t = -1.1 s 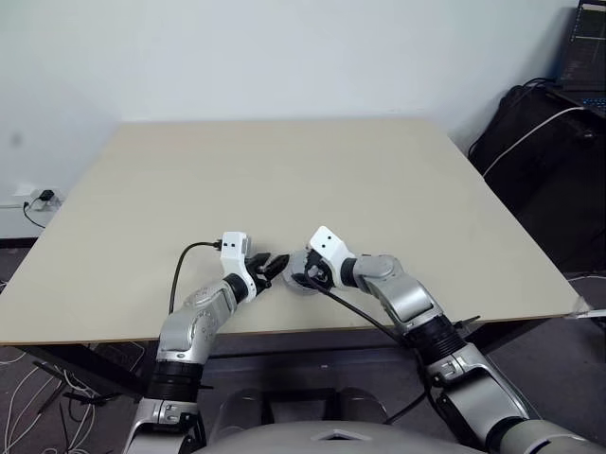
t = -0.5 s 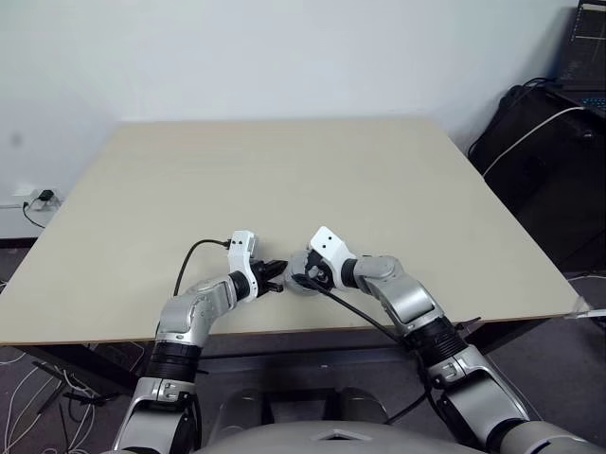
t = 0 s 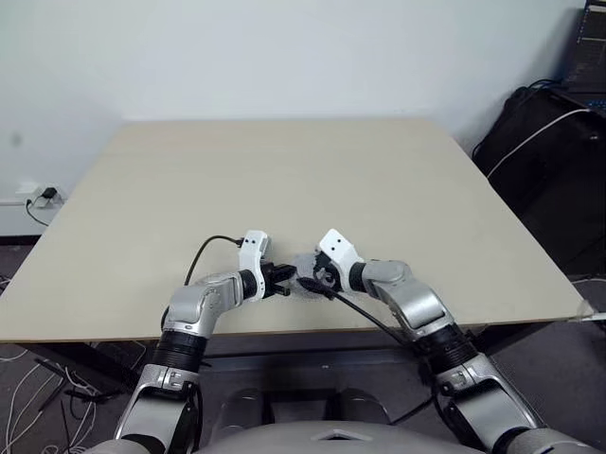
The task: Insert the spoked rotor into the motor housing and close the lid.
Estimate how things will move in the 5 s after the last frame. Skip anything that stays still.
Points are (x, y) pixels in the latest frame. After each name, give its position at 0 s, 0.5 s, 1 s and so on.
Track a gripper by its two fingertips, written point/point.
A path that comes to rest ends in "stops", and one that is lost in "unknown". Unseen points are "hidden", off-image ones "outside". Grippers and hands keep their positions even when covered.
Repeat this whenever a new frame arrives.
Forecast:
gray round motor housing with lid: (311, 275) (311, 275) (308, 274) (305, 273) (303, 274) (303, 273) (302, 272) (300, 259) (287, 257) (271, 278) (270, 279)
left gripper: (296, 269)/(293, 278) (296, 269)/(293, 278) (292, 269)/(289, 278) (288, 269)/(286, 277) (287, 270)/(284, 278) (286, 264)/(283, 276) (278, 249)/(273, 270) (258, 267)/(255, 283) (263, 266)/(259, 286) (269, 263)/(266, 282) (271, 266)/(268, 280)
right gripper: (297, 279)/(318, 254) (323, 265)/(347, 252) (321, 270)/(331, 253) (319, 274)/(316, 255) (313, 278)/(307, 268) (314, 280)/(310, 273) (314, 279)/(310, 273) (313, 266)/(309, 259) (304, 265)/(299, 257) (293, 285)/(287, 276) (296, 281)/(290, 269)

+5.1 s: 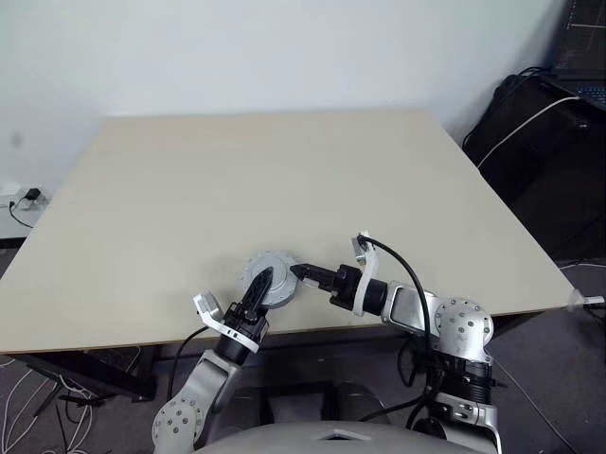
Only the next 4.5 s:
gray round motor housing with lid: (270, 279) (259, 255) (262, 209) (265, 225) (253, 238) (258, 238) (266, 235) stops
left gripper: (272, 267)/(268, 279) (261, 244)/(259, 255) (265, 199)/(263, 209) (270, 215)/(267, 226) (262, 233)/(258, 244) (225, 259)/(236, 267) (183, 275)/(226, 270) (187, 277)/(231, 273) (186, 280)/(230, 275) (185, 282)/(227, 277)
right gripper: (296, 280)/(291, 268) (323, 282)/(354, 265) (322, 290)/(355, 265) (322, 287)/(354, 264) (322, 288)/(354, 266) (330, 275)/(365, 259) (351, 260)/(391, 254) (375, 267)/(417, 267) stops

